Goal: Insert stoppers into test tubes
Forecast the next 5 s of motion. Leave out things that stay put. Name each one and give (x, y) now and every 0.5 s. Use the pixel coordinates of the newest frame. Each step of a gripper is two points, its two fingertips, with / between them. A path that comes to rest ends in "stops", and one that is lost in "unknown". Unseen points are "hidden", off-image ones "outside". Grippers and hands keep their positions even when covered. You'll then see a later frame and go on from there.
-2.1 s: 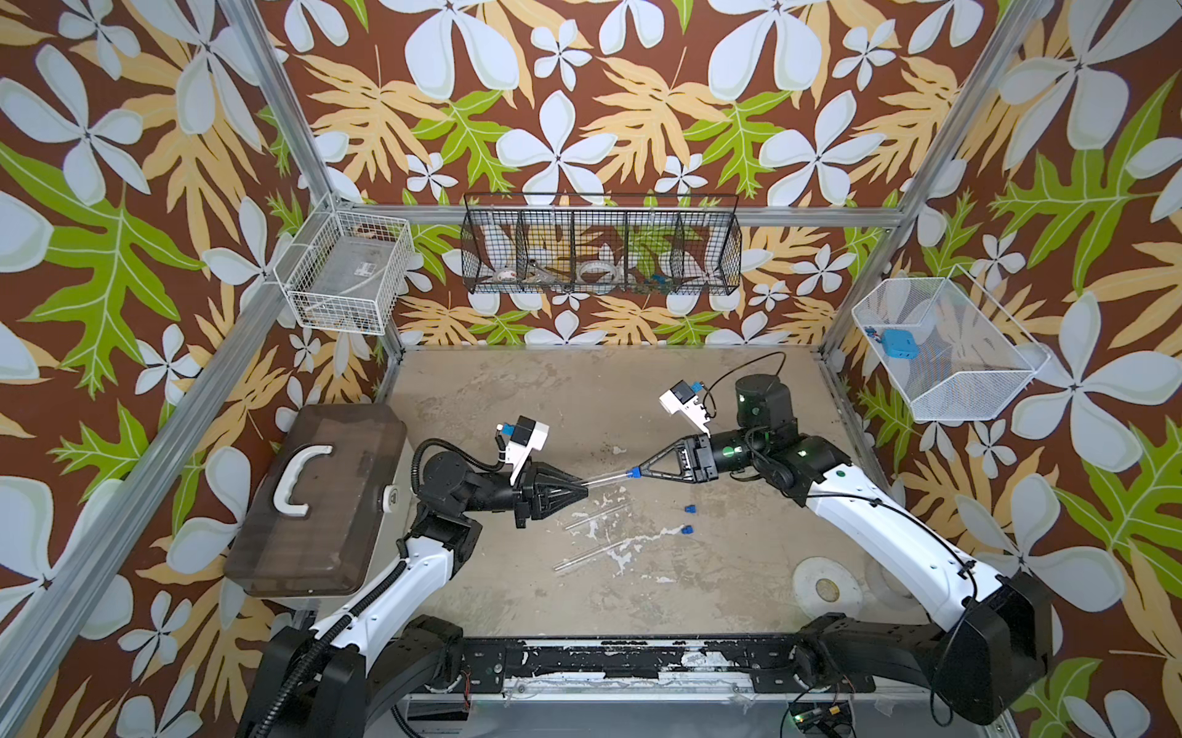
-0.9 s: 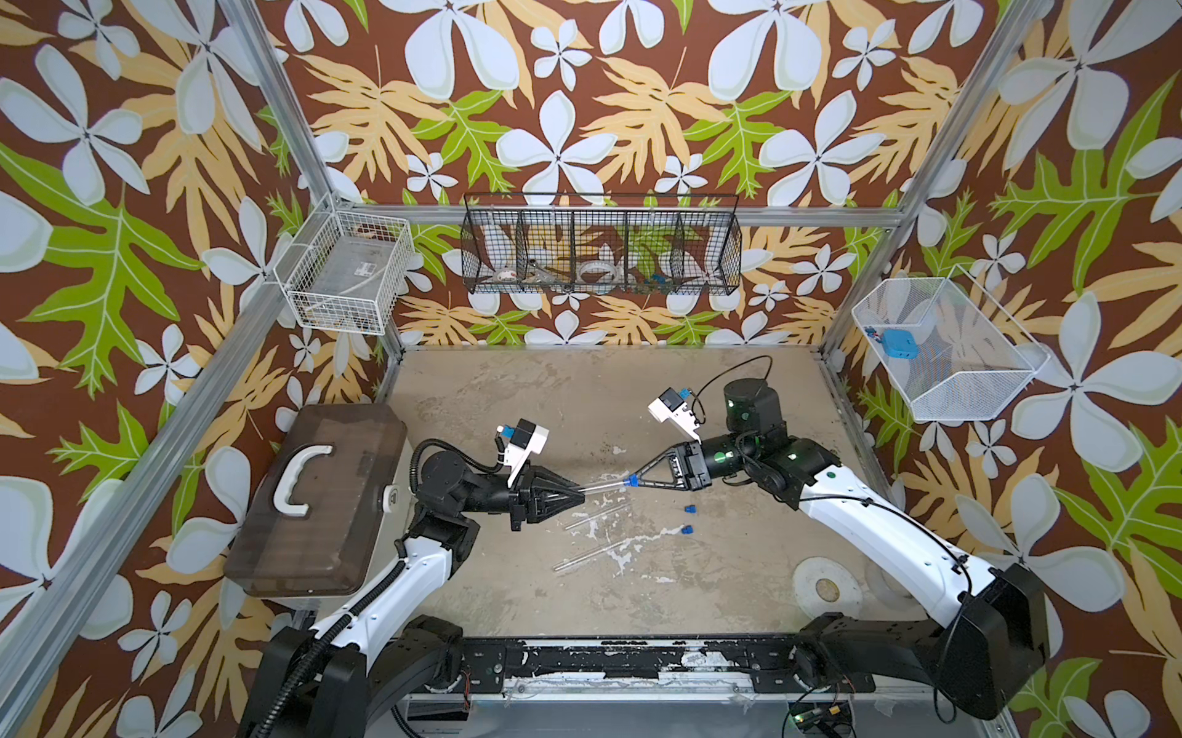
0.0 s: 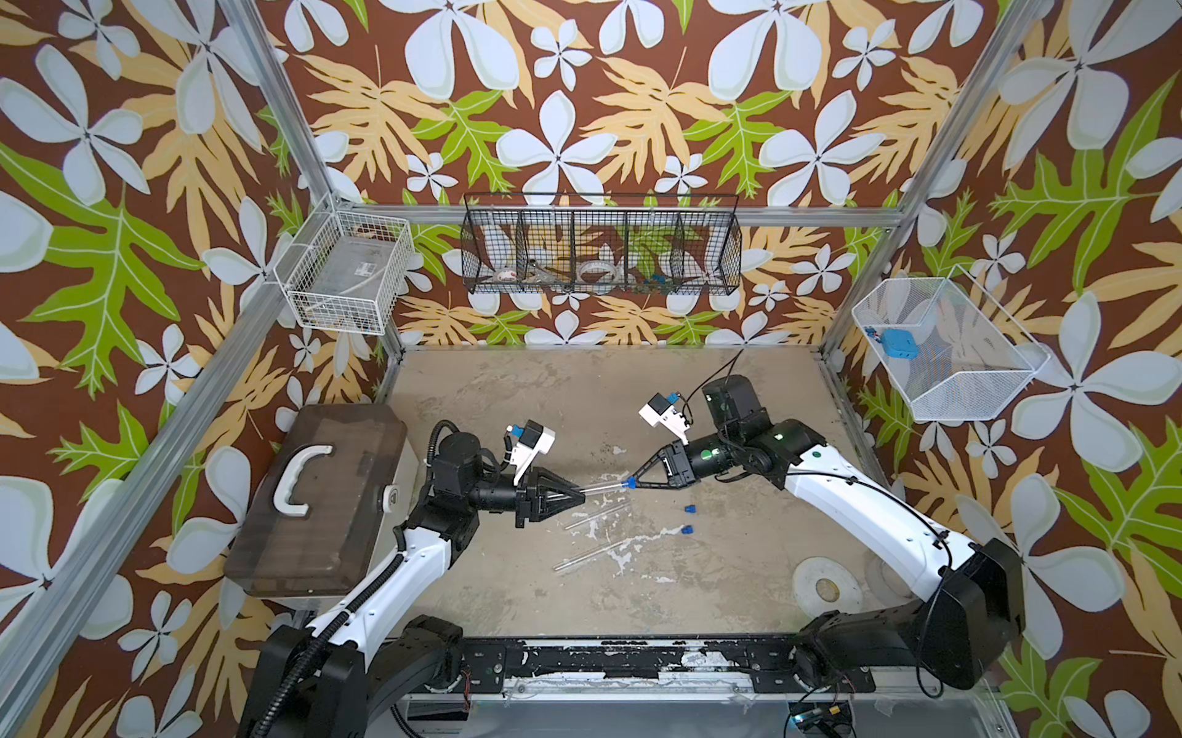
clear test tube: (589, 489) (589, 489) (590, 489) (595, 483) (595, 474) (573, 461) (582, 465) (587, 473) stops
blue stopper: (630, 482) (628, 482) (629, 482) (635, 476) (633, 465) (604, 443) (614, 457) (621, 468) stops
robot's left gripper: (587, 494)/(587, 499) (588, 495)/(588, 498) (588, 497)/(588, 500) (590, 488)/(590, 493) (589, 477)/(590, 482) (573, 462)/(577, 464) (587, 469)/(591, 469) (591, 483)/(599, 479) (586, 483)/(604, 473) (562, 469)/(592, 463) (539, 456)/(574, 460)
robot's right gripper: (625, 484)/(625, 484) (622, 484)/(622, 484) (622, 486)/(623, 486) (647, 467)/(648, 466) (673, 459)/(687, 445) (709, 468)/(742, 452) (722, 475)/(766, 458) (722, 475)/(766, 457) (721, 475)/(766, 457) (719, 477)/(761, 458) (697, 484)/(732, 458)

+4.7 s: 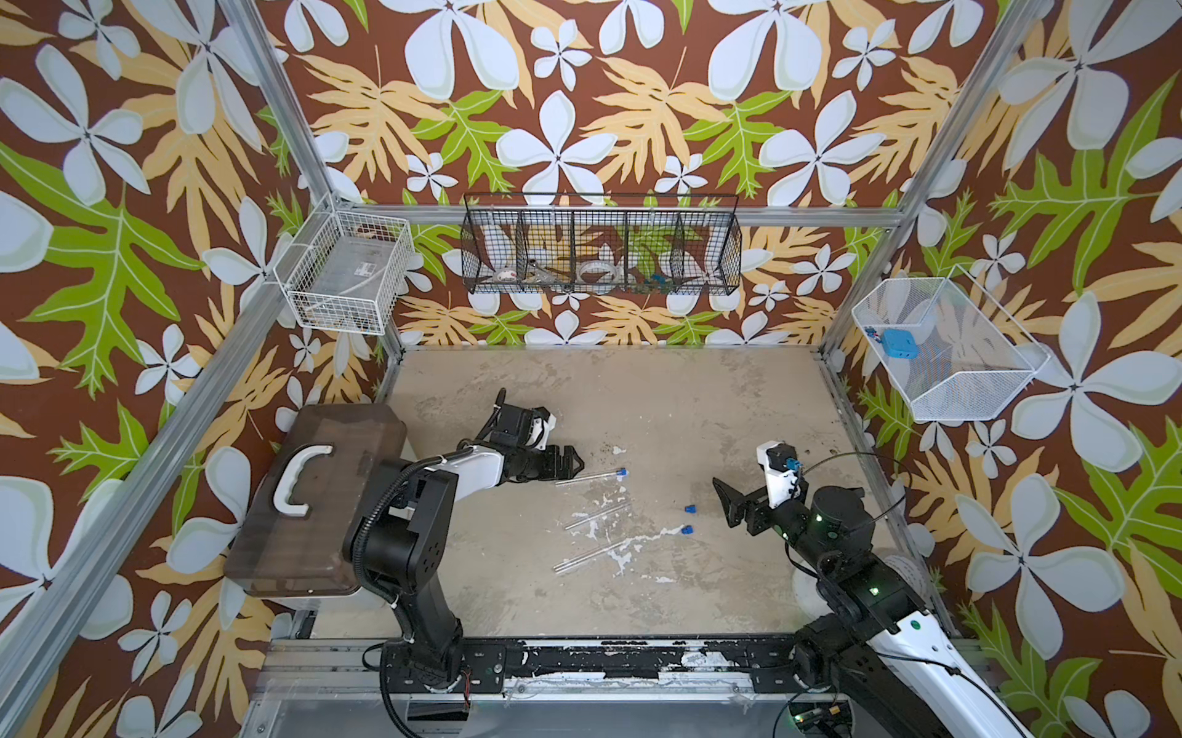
clear test tube: (595, 517) (595, 517) (595, 517) (595, 517) (596, 516) (600, 515) (604, 513) (609, 512) (614, 512) stops
robot's left gripper: (550, 468)/(583, 465) (529, 447)/(567, 461) (511, 442)/(551, 467) (512, 441)/(551, 467) (512, 441)/(551, 467) (512, 442)/(551, 468) (522, 446)/(557, 475) (566, 480)/(582, 514) stops
robot's right gripper: (714, 479)/(756, 460) (668, 490)/(691, 458) (621, 511)/(625, 484) (615, 513)/(615, 494) (619, 519)/(620, 504) (620, 519)/(619, 511) (626, 516)/(625, 508) (633, 503)/(632, 494) (634, 509)/(634, 492) (648, 537)/(649, 516) (649, 528)/(650, 518)

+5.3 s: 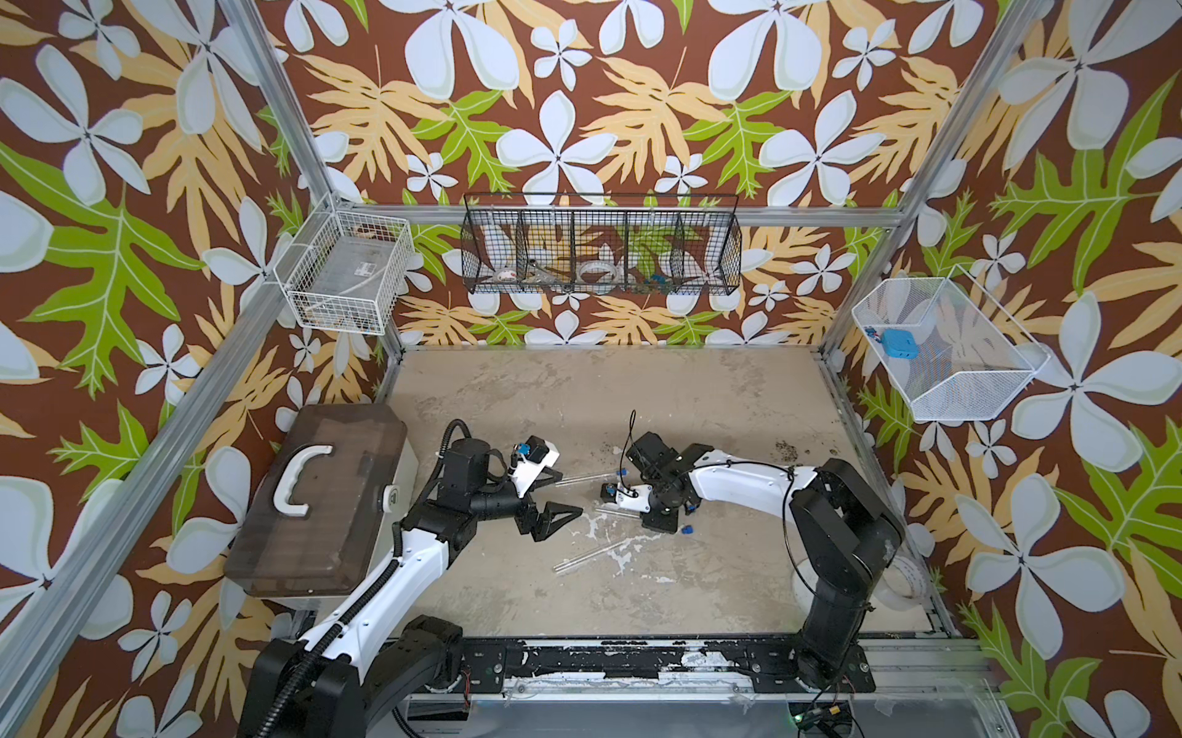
clear test tube: (621, 509) (622, 501) (614, 506) (603, 514) (600, 517) (600, 518) (600, 519) (594, 508) (573, 476) (558, 459) (561, 463)
robot's left gripper: (563, 477)/(581, 511) (562, 482)/(581, 517) (570, 494)/(584, 528) (585, 505)/(594, 532) (596, 516)/(601, 532) (599, 521)/(602, 529) (599, 521)/(601, 526) (599, 520)/(601, 526) (556, 449)/(560, 453) (554, 462)/(557, 464) (558, 467)/(561, 470)
robot's right gripper: (650, 522)/(650, 518) (648, 511)/(648, 506) (636, 512)/(636, 507) (624, 513)/(623, 508) (617, 517)/(616, 512) (618, 522)/(616, 517) (618, 521)/(617, 516) (626, 523)/(621, 497) (675, 455)/(693, 444) (708, 493)/(720, 497) (697, 503)/(705, 506)

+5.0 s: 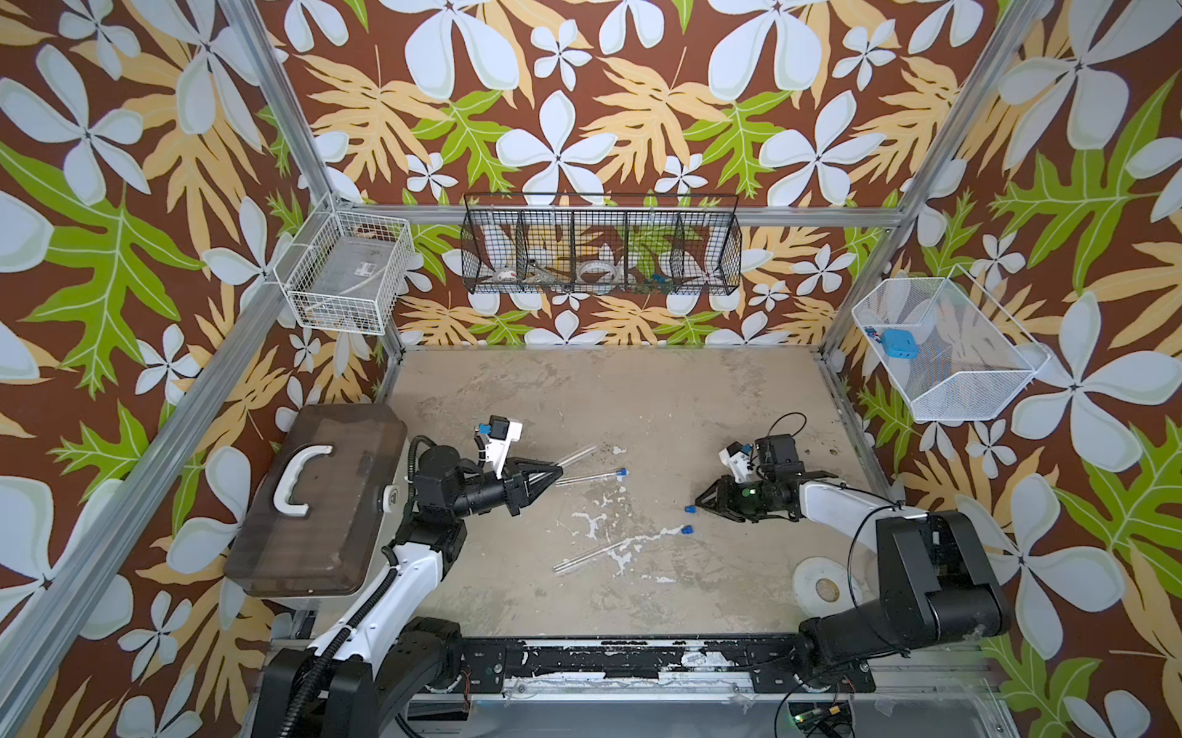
robot's right gripper: (697, 503)/(705, 506) (691, 504)/(698, 507) (691, 505)/(697, 508) (684, 472)/(701, 467) (690, 496)/(700, 480) (694, 514)/(699, 499) (693, 518)/(697, 504) (693, 517)/(696, 506) (693, 516)/(696, 507) (694, 513)/(695, 507) (682, 496)/(684, 489)

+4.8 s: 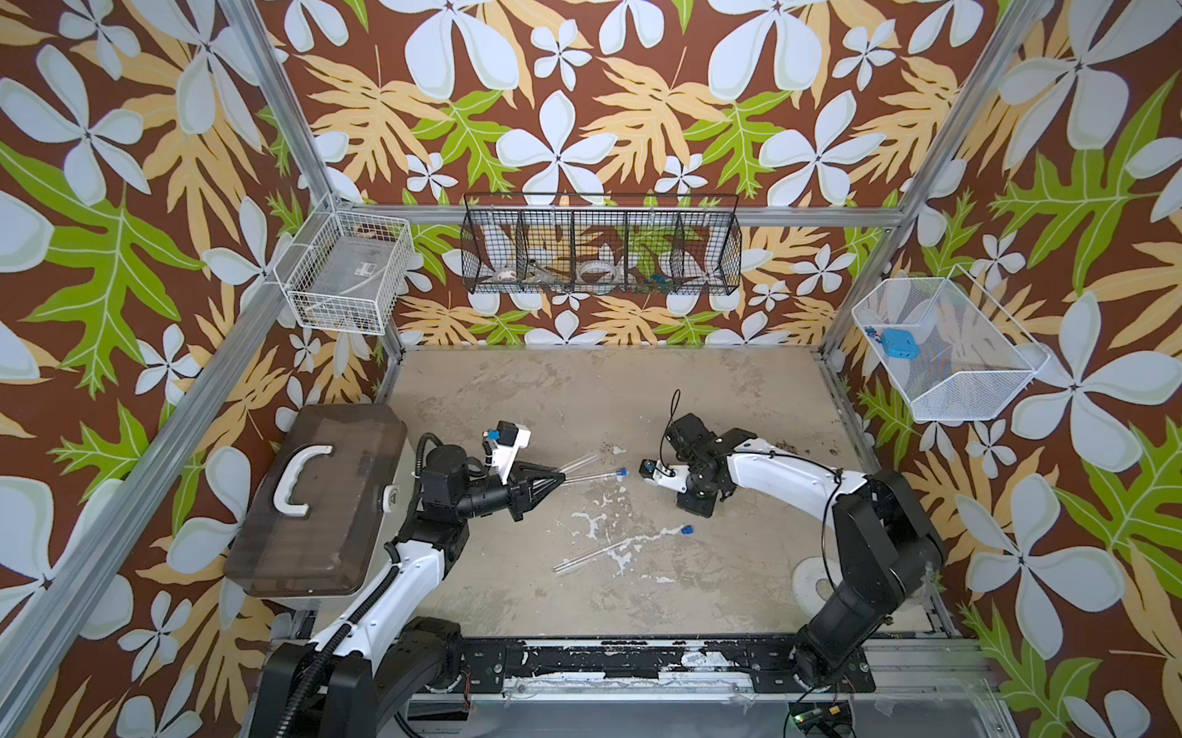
clear test tube: (565, 470) (584, 489) (591, 497) (598, 506) (600, 508) stops
robot's left gripper: (561, 473)/(564, 477) (578, 490)/(580, 492) (590, 502)/(591, 505) (592, 505)/(594, 508) stops
robot's right gripper: (690, 504)/(691, 497) (663, 485)/(664, 478) (650, 496)/(650, 488) (643, 505)/(642, 498) (642, 508)/(642, 501) (643, 508)/(642, 501) (644, 514)/(643, 507) stops

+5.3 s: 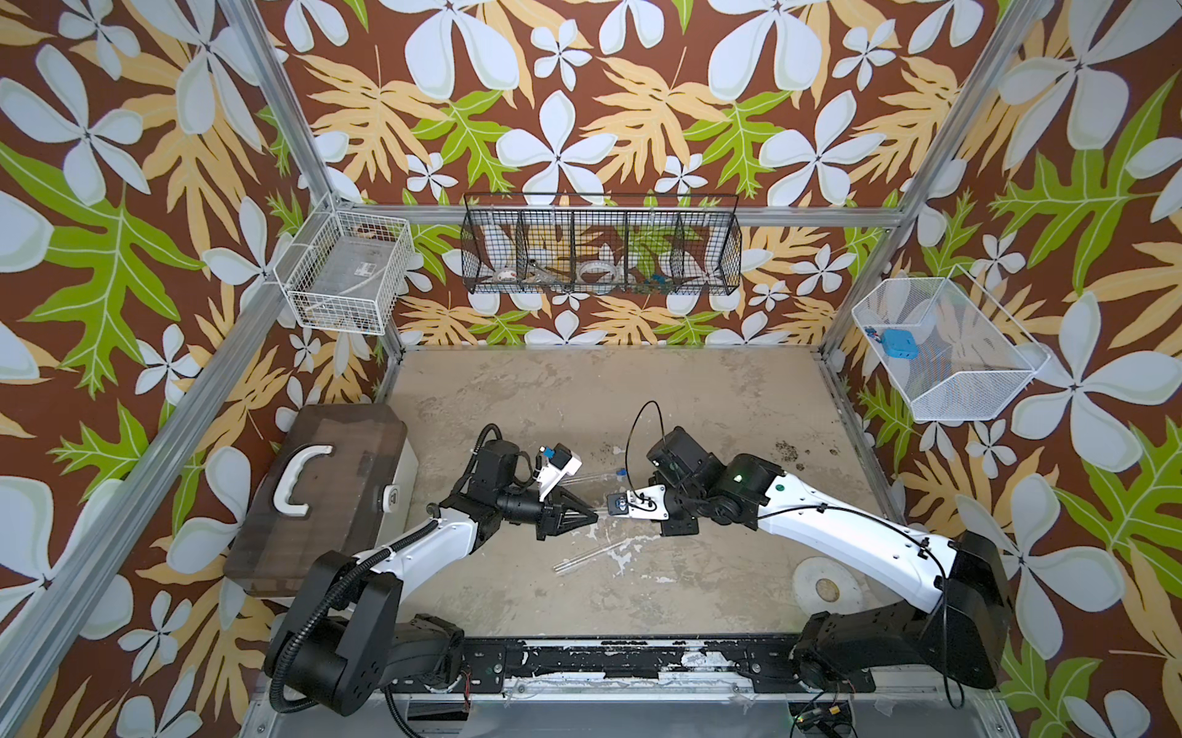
clear test tube: (602, 515) (604, 517) (604, 517) (604, 517) (606, 518) (606, 519) (606, 520) (605, 515) (588, 491) (574, 468) (573, 467)
blue stopper: hidden hidden hidden hidden hidden hidden hidden hidden (623, 481) (609, 452) (607, 451)
robot's left gripper: (596, 513)/(597, 518) (597, 515)/(599, 520) (597, 513)/(598, 518) (598, 516)/(599, 521) (600, 519)/(601, 524) (601, 520)/(602, 525) (603, 520)/(604, 524) (600, 511)/(602, 515) (582, 493)/(584, 497) (567, 470)/(569, 473) (565, 469)/(568, 473)
robot's right gripper: (649, 512)/(648, 506) (646, 515)/(645, 509) (646, 516)/(645, 510) (644, 517)/(644, 512) (646, 521)/(645, 516) (645, 522)/(644, 517) (645, 523)/(644, 518) (625, 523)/(621, 502) (647, 498)/(652, 471) (632, 444)/(640, 439) (619, 438)/(624, 437)

